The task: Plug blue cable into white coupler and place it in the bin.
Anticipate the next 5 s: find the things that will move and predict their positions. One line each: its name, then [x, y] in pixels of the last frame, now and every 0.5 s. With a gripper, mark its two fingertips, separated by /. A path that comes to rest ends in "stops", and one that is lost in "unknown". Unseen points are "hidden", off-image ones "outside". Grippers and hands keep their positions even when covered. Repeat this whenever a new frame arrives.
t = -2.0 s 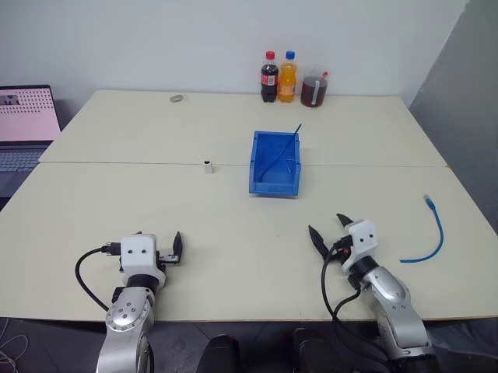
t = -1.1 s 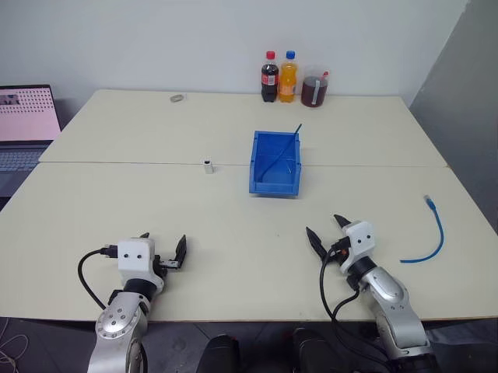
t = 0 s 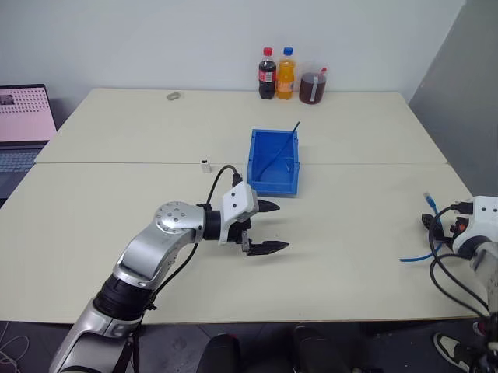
blue network cable: [440, 241] [443, 241] [416, 242] [359, 242] [303, 249] [286, 248] [285, 248] [285, 240] [289, 219] [329, 168] [344, 160]
left gripper: [281, 208]/[290, 244] [281, 210]/[291, 246] [262, 216]/[273, 250] [220, 230]/[234, 261] [194, 241]/[210, 270] [199, 242]/[213, 271] [218, 236]/[228, 262] [229, 240]/[233, 254] [238, 232]/[241, 238] [263, 200]/[266, 205] [269, 197]/[272, 203]
right gripper: [423, 217]/[454, 208] [431, 217]/[443, 214] [400, 222]/[402, 219] [326, 226]/[327, 223] [263, 246]/[263, 239] [253, 255]/[253, 235] [267, 256]/[269, 221] [274, 254]/[281, 219] [282, 250]/[297, 219] [270, 220]/[287, 205] [263, 198]/[276, 187]

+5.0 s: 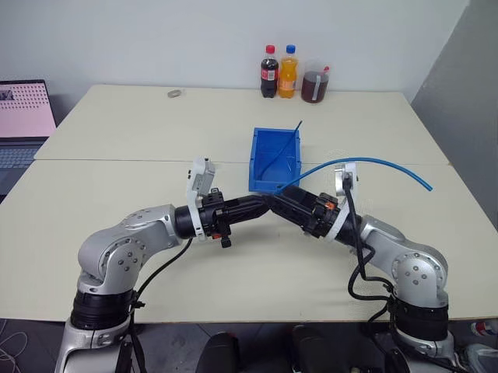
blue network cable: [344, 160] [344, 160] [346, 161] [344, 162] [347, 164] [351, 166] [350, 166] [350, 166] [350, 166] [361, 186] [344, 211]
white coupler: [208, 166] [208, 166] [208, 166] [208, 166] [208, 166] [208, 166] [208, 166] [208, 164] [209, 163] [222, 203] [242, 248]
left gripper: [269, 197]/[272, 204] [269, 198]/[272, 204] [269, 201]/[272, 208] [259, 206]/[270, 221] [216, 200]/[240, 215] [176, 180]/[210, 182] [194, 172]/[219, 174] [199, 167]/[216, 169] [204, 162]/[213, 163] [219, 201]/[228, 208] [240, 243]/[244, 256]
right gripper: [263, 198]/[276, 187] [264, 194]/[273, 188] [266, 195]/[271, 191] [267, 197]/[270, 194] [275, 197]/[278, 194] [282, 197]/[285, 194] [280, 197]/[283, 194] [280, 197]/[283, 194] [280, 197]/[283, 194] [290, 217]/[293, 213] [278, 236]/[280, 231]

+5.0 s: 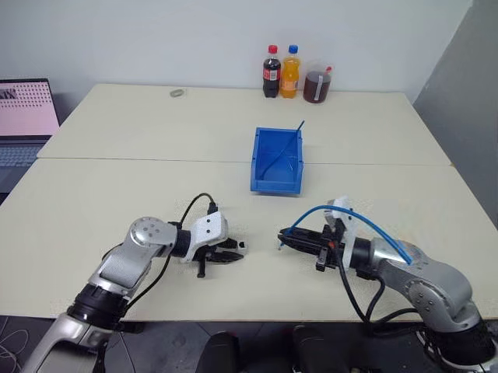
blue network cable: [344, 211] [302, 218] [286, 228] [285, 237] [285, 250] [281, 252] [277, 255] [275, 246] [269, 194] [263, 143] [255, 146]
white coupler: [242, 248] [245, 247] [244, 247] [243, 248] [243, 249] [242, 253] [242, 256] [244, 251] [261, 218] [277, 184] [283, 173]
left gripper: [240, 243]/[244, 256] [244, 242]/[247, 256] [243, 242]/[247, 256] [242, 242]/[246, 256] [242, 243]/[246, 257] [241, 246]/[246, 260] [241, 249]/[245, 263] [240, 244]/[245, 258] [235, 206]/[246, 227] [231, 169]/[246, 196] [228, 154]/[247, 183]
right gripper: [278, 236]/[280, 231] [247, 235]/[250, 228] [239, 236]/[241, 230] [239, 239]/[241, 232] [240, 245]/[240, 238] [239, 249]/[239, 241] [238, 252]/[238, 245] [240, 245]/[241, 239] [252, 202]/[253, 197] [265, 159]/[266, 155] [275, 145]/[275, 140]

